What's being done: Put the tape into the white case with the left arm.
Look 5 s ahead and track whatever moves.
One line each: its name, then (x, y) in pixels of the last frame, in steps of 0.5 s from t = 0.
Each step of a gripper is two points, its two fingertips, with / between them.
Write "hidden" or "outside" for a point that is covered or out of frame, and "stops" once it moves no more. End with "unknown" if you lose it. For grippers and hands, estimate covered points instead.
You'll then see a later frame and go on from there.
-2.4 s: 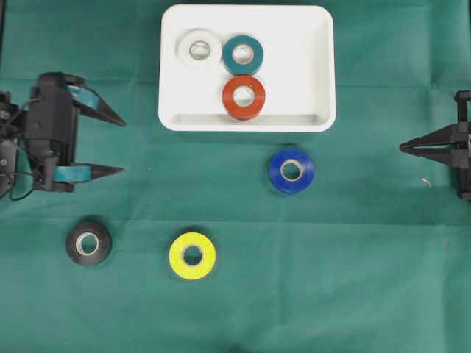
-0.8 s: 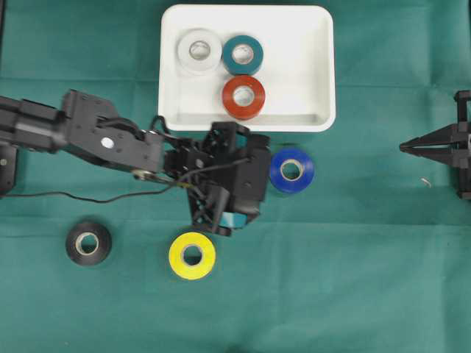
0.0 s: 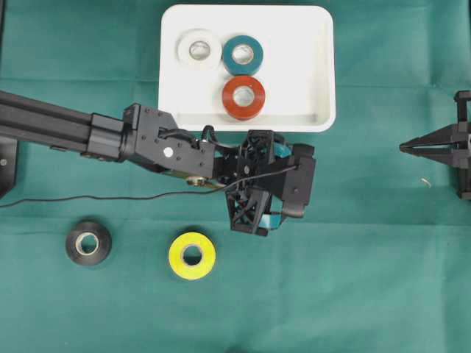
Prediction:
blue tape roll: hidden (291, 171) (291, 170) (292, 165) (292, 159) (293, 153) (293, 116) (293, 86) (294, 92) (295, 97) (295, 99)
robot's left gripper: (295, 174)/(287, 220) (293, 172)/(286, 216) (291, 184)/(289, 198) (291, 185)/(289, 197) (294, 194)/(291, 208) (296, 165)/(293, 178) (294, 115)/(291, 129) (291, 95)/(289, 108) (292, 95)/(291, 108) (297, 82)/(292, 125) (291, 94)/(285, 137)

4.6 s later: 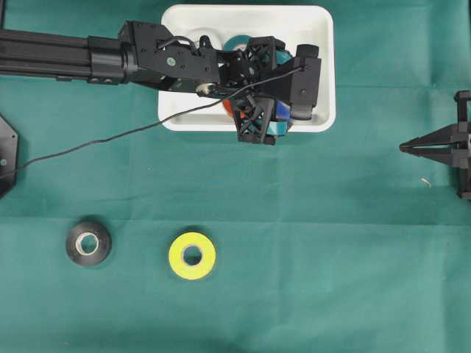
robot's left gripper: (297, 83)/(292, 125) (282, 99)/(276, 144) (235, 117)/(227, 164) (181, 122)/(174, 170) (133, 120)/(126, 169) (115, 118)/(108, 167) (106, 148)/(94, 195) (81, 184)/(63, 228) (93, 195)/(75, 237) (103, 213)/(86, 253) (104, 220)/(92, 247)

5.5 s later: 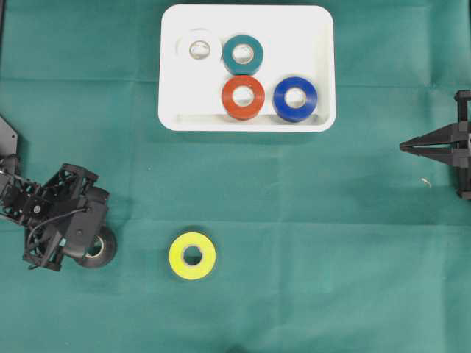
black tape roll: (93, 246) (113, 242) (141, 199) (179, 141) (195, 99) (197, 86) (198, 90) stops
robot's left gripper: (102, 229)/(97, 239) (113, 237)/(109, 248) (142, 182)/(141, 193) (182, 122)/(183, 133) (197, 70)/(199, 81) (195, 65)/(197, 76) (196, 56)/(200, 83) (193, 51)/(199, 90) (176, 87)/(178, 128) (150, 130)/(145, 173) (130, 140)/(123, 183)

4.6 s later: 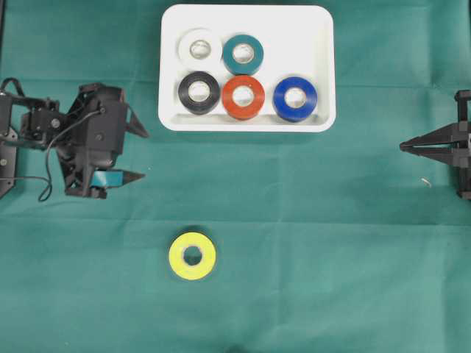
yellow tape roll: (192, 255) (192, 255) (192, 255) (192, 255) (192, 255) (192, 255) (192, 255) (193, 253) (196, 250) (204, 240) (229, 193)
robot's left gripper: (147, 134)/(142, 177) (127, 139)/(120, 183) (127, 144)/(119, 188) (141, 167)/(129, 210) (175, 207)/(159, 247) (194, 223)/(178, 262) (206, 216)/(191, 254) (213, 218)/(198, 255) (208, 231)/(203, 243) (214, 227)/(209, 241) (237, 171)/(234, 185)

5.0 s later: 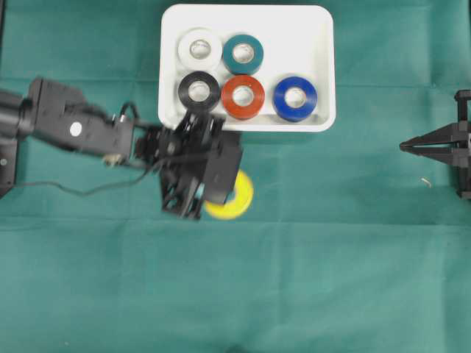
yellow tape roll: (228, 194) (264, 112) (275, 84) (284, 64) (287, 59) stops
robot's left gripper: (237, 173)/(233, 186) (270, 88)/(269, 102) (284, 47)/(284, 60) (282, 40)/(283, 63) (271, 40)/(272, 90) (245, 87)/(245, 141) (227, 133)/(222, 188) (208, 157)/(199, 212) (182, 159)/(171, 213) (176, 157)/(165, 211) (140, 133)/(131, 190)

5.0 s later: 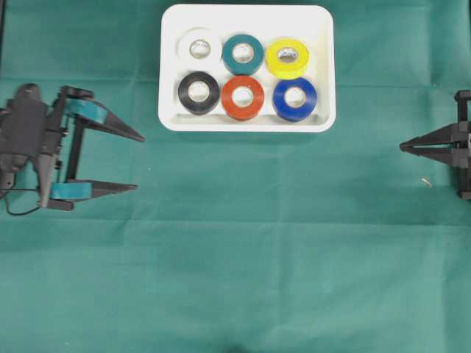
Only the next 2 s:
robot's left gripper: (142, 135)/(133, 192) (104, 121)/(95, 180) (78, 114)/(71, 172) (72, 121)/(66, 176) (71, 124)/(64, 178)

